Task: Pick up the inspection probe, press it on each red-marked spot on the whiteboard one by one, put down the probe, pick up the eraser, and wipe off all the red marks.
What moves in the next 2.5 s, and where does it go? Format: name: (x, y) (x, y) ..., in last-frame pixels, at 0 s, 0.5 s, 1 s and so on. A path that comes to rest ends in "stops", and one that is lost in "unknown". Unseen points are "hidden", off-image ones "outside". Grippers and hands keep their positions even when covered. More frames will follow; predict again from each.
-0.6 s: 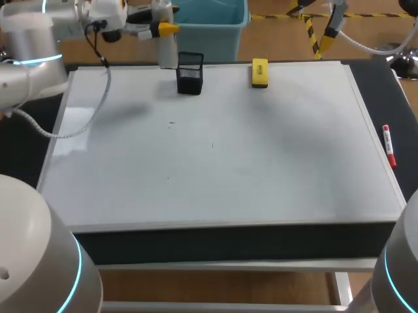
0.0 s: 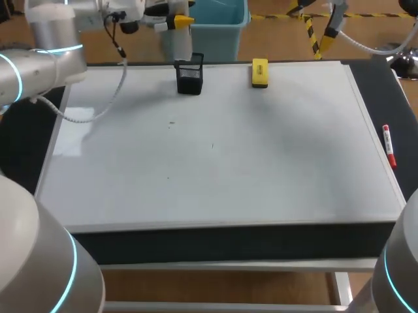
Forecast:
gray cylindrical inspection probe: (181, 25) (187, 30) (188, 40) (188, 49) (189, 57) (189, 58)
robot's left gripper: (190, 10) (196, 15) (197, 25) (198, 37) (197, 43) (198, 46)

